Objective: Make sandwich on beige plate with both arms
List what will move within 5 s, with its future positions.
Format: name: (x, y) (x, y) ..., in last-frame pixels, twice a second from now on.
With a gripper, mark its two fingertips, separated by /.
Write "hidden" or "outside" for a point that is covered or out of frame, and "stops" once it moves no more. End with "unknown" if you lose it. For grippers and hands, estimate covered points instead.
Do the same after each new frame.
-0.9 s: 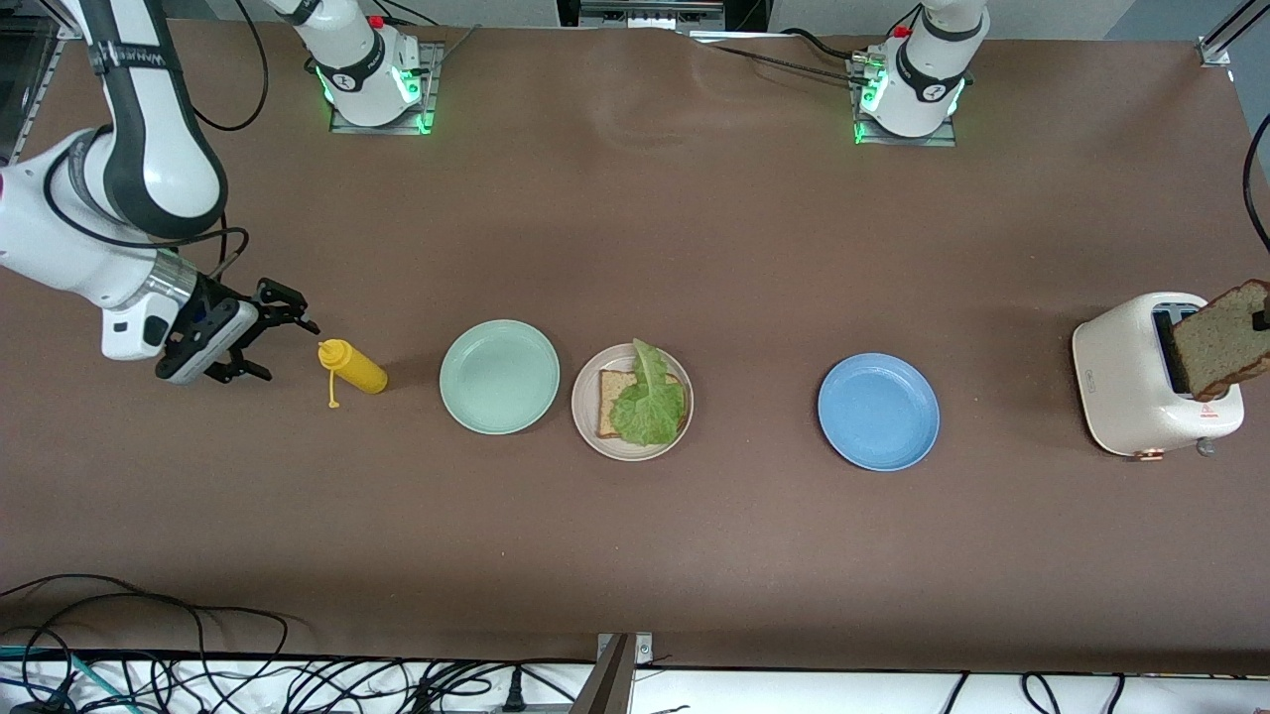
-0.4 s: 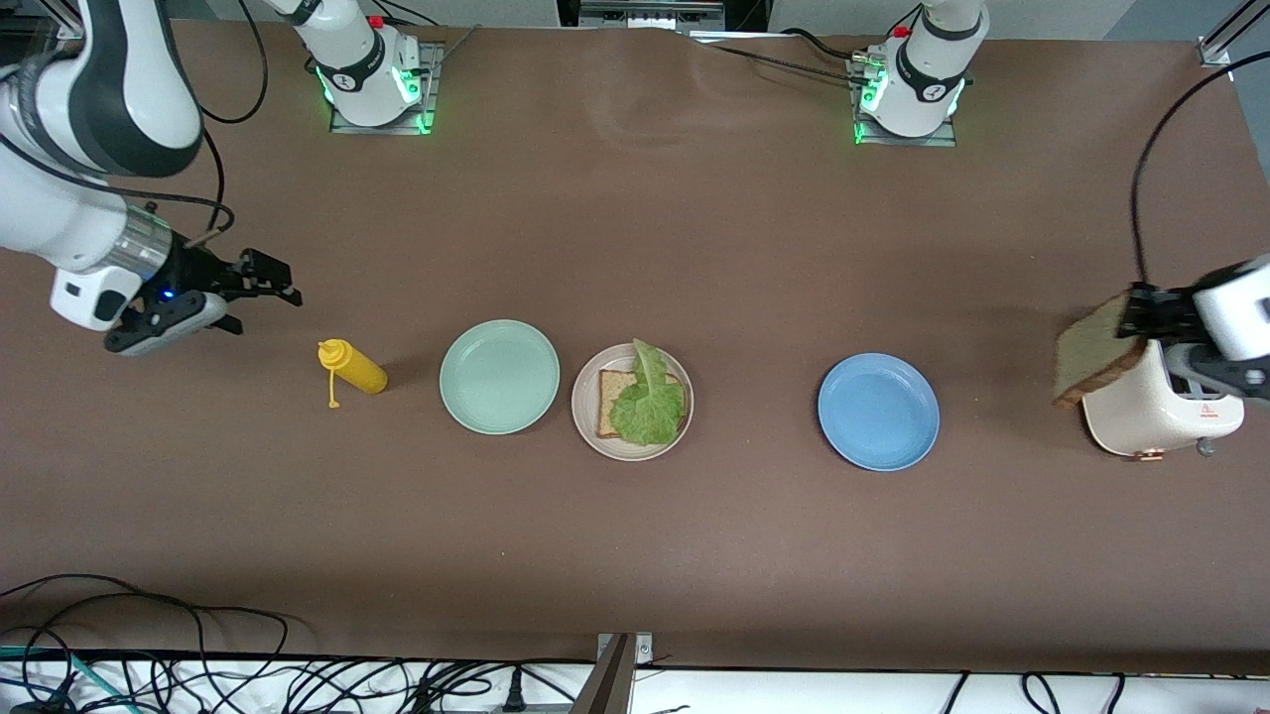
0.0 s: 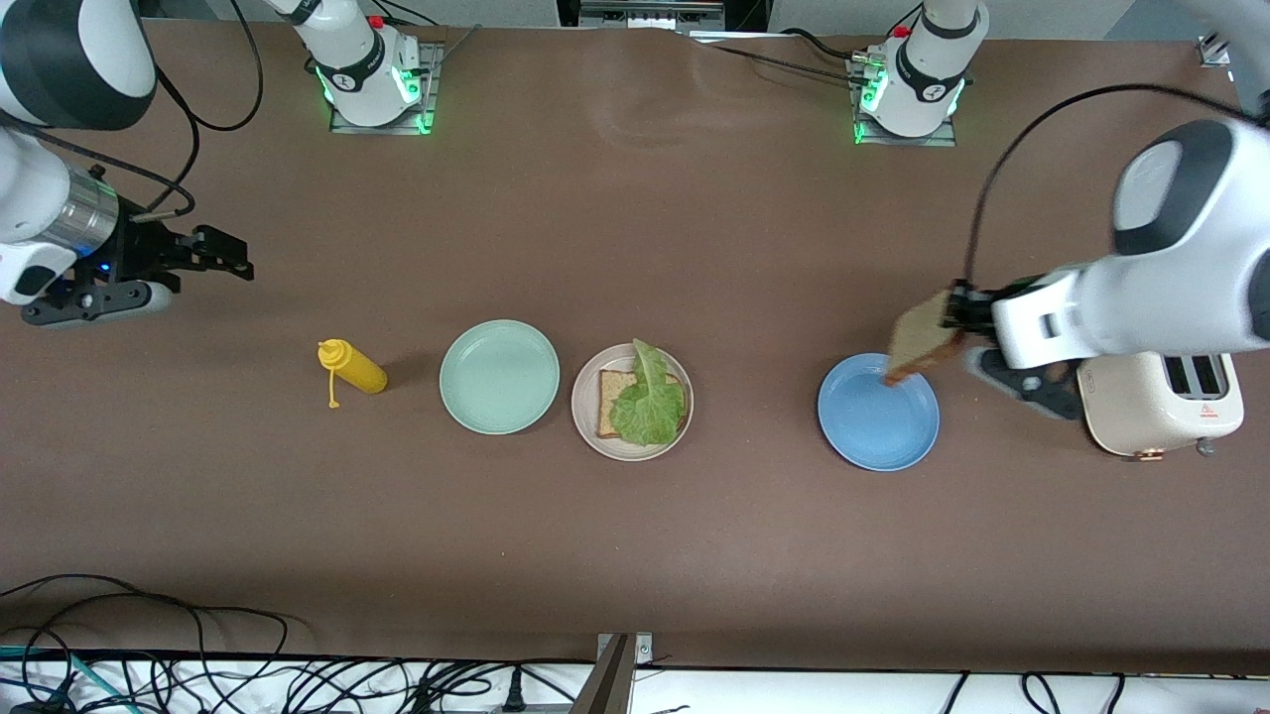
top bread slice: (923, 335) (723, 348) (642, 372) (627, 381) (626, 388) stops
robot's left gripper: (942, 318)/(947, 321) (739, 337)/(743, 339) (657, 359)/(660, 360) (645, 370)/(647, 371) (646, 381)/(653, 384) (656, 382)/(684, 398) (688, 382)/(732, 399) (790, 366)/(848, 389) (901, 309)/(978, 328) (969, 236)/(1052, 248) (1009, 242)/(1091, 251)
robot's right gripper: (178, 285)/(246, 273) (136, 258)/(211, 255) (105, 252)/(179, 255) (93, 232)/(170, 235) (91, 234)/(168, 237) (86, 233)/(163, 237) (88, 235)/(164, 240) (88, 236)/(165, 240) (88, 237)/(165, 241) (88, 237)/(165, 241) (76, 237)/(155, 240)

